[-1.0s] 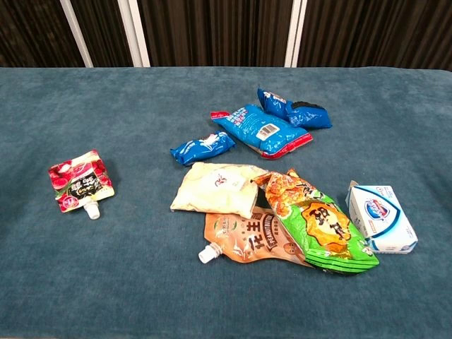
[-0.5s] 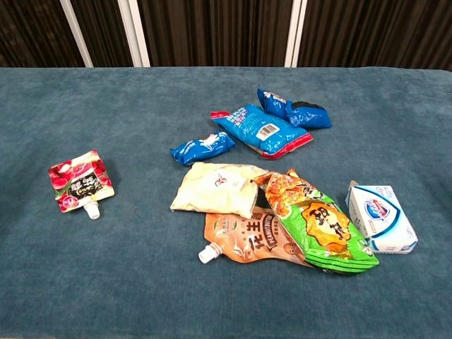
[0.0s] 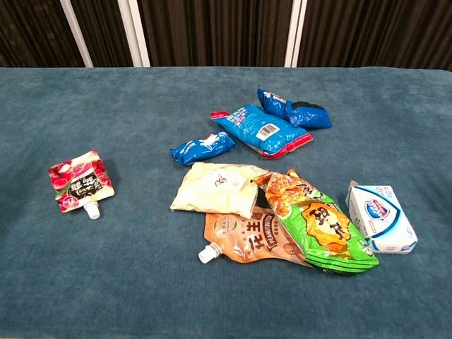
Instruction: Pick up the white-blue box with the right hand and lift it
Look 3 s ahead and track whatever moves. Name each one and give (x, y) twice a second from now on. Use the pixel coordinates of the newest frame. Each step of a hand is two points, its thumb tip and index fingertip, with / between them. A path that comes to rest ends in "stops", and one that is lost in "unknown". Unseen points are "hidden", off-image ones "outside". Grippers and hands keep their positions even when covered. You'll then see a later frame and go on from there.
white-blue soap box: (381, 219) (381, 219) (381, 219) (381, 219) (381, 220) (381, 212) (377, 147)
right robot hand: outside outside (446, 254)/(421, 169) (417, 258)/(374, 171) (402, 260)/(362, 180) (394, 244)/(362, 175) (390, 178)/(363, 110)

